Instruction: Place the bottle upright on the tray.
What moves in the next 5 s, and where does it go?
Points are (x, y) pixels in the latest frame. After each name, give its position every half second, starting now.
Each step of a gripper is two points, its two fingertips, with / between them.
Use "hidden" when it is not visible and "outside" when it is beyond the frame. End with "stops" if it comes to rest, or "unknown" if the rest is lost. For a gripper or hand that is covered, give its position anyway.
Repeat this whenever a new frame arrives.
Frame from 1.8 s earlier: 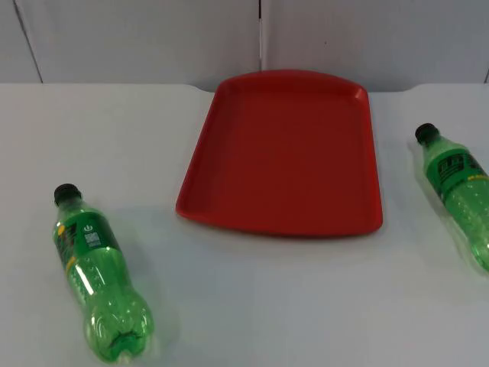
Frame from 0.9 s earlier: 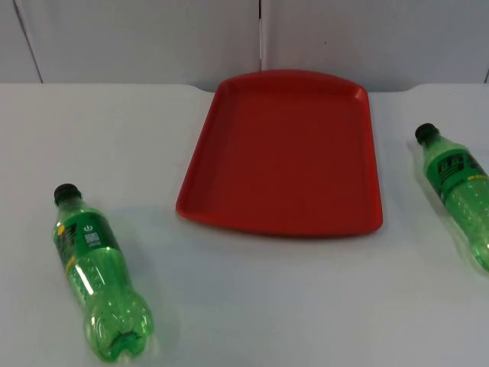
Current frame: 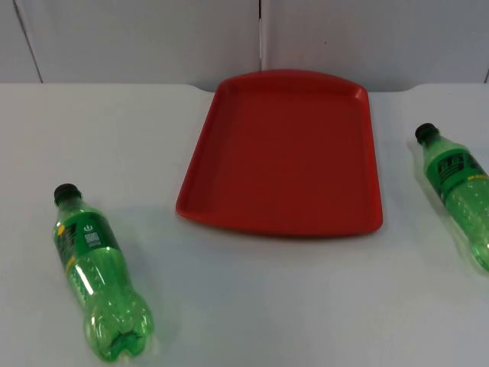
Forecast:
robot's left gripper: outside outside outside outside/(28, 97) (2, 177)/(100, 153) (32, 228)/(119, 199) (30, 240)/(113, 214) (56, 249)/(132, 222) (62, 271)/(134, 247) (59, 267)/(132, 246) (60, 270)/(133, 249)

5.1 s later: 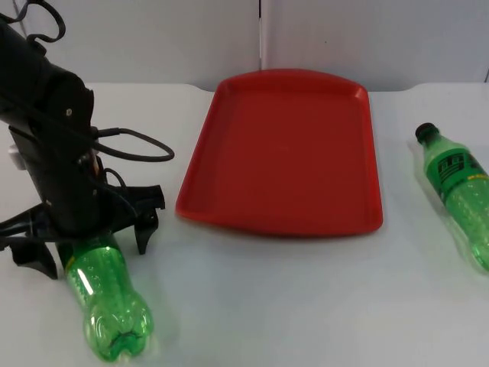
green plastic bottle: (100, 275) (102, 274) (124, 179) (147, 84) (165, 5) (182, 6) (210, 21) (228, 38) (240, 52) (252, 67) (252, 67)
robot's left gripper: (63, 269)/(132, 249) (80, 266)/(119, 255) (100, 187)/(136, 172) outside outside outside outside outside outside/(274, 4) (249, 38)/(274, 45) (249, 39)/(274, 46)

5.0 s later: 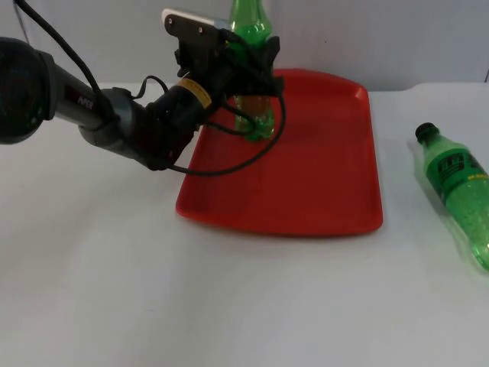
robot's left gripper: (249, 39)/(274, 46) (242, 38)/(288, 52) (244, 36)/(291, 51) (250, 43)/(296, 58) (252, 41)/(297, 54) (250, 51)/(294, 60) (243, 58)/(285, 67) (228, 60)/(253, 73) (177, 65)/(194, 73) outside outside

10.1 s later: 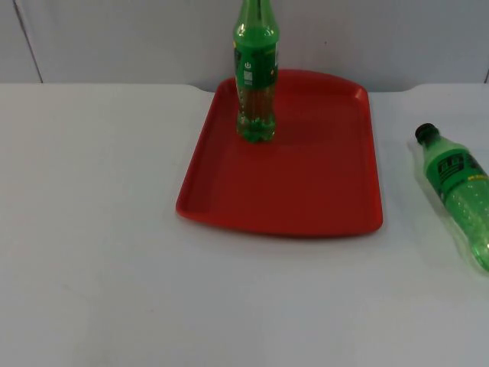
robot's right gripper: outside outside outside outside outside outside outside outside outside outside (439, 157)/outside

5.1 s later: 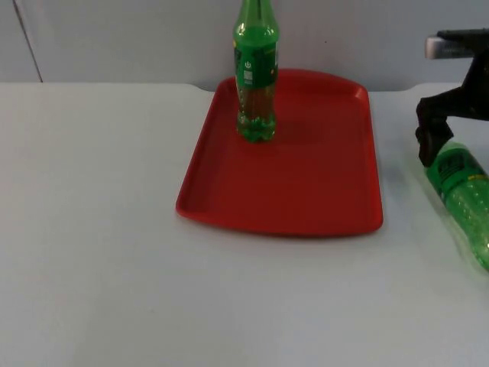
green plastic bottle: (465, 194) (465, 194) (465, 194) (468, 189) (472, 158) (477, 80) hidden hidden (368, 29) (331, 61) (299, 79)
robot's right gripper: (433, 158)/outside (420, 182)/(478, 178) (414, 184)/(473, 184) (427, 186)/(463, 187) (428, 156)/(464, 156) (457, 5)/outside outside outside outside outside (267, 47)/(300, 36)

